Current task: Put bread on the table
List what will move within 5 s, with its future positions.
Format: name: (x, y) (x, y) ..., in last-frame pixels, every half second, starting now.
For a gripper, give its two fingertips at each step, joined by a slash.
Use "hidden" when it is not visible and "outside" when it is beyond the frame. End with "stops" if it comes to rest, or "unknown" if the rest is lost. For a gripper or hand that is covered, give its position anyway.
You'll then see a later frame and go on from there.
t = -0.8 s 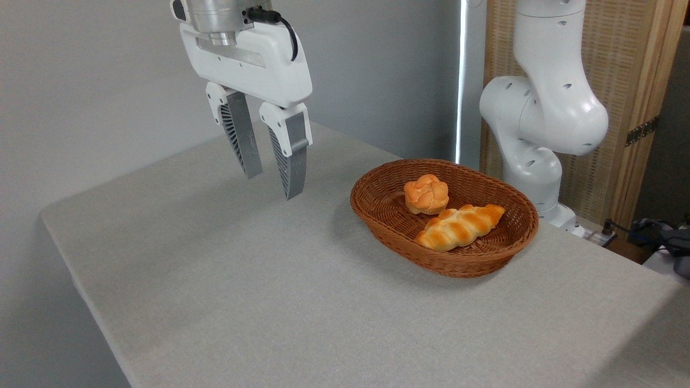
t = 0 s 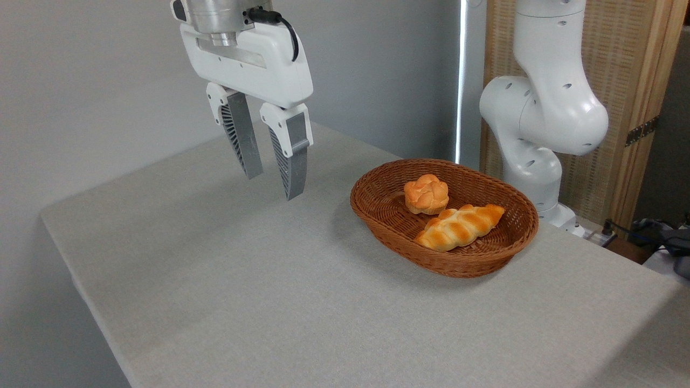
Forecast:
round orange bread roll: (426, 195) (426, 195) (426, 195) (426, 195) (426, 195) (426, 195) (426, 195) (427, 196) (427, 197) (427, 197) (377, 185)
white gripper with grey fingers: (253, 176)/(293, 196) (296, 168)/(336, 188) (336, 167)/(373, 187) (373, 170)/(407, 190) (411, 173)/(440, 194) (418, 178)/(444, 199) (417, 183)/(441, 204) (417, 188)/(439, 206) (419, 191)/(436, 202) (418, 191)/(434, 202) (370, 177)/(384, 187)

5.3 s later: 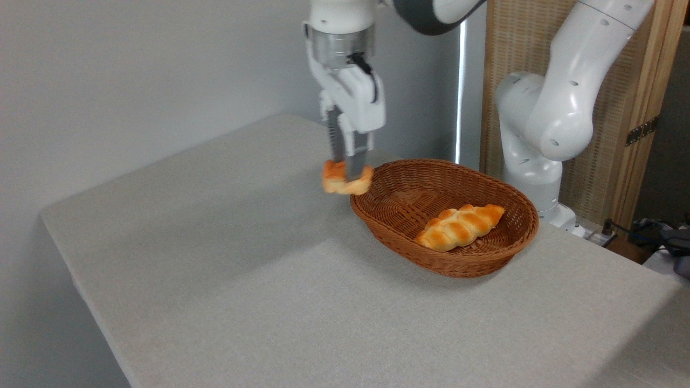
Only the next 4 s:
round orange bread roll: (347, 178) (301, 214) (254, 251) (254, 264) (253, 277) (252, 290) stops
white gripper with grey fingers: (341, 169)/(354, 179) (294, 206)/(307, 218) (248, 242)/(260, 257) (245, 223)/(261, 241) (242, 204)/(263, 226) (239, 185)/(264, 211) (241, 180)/(271, 205) (244, 175)/(278, 198) (245, 172)/(282, 194)

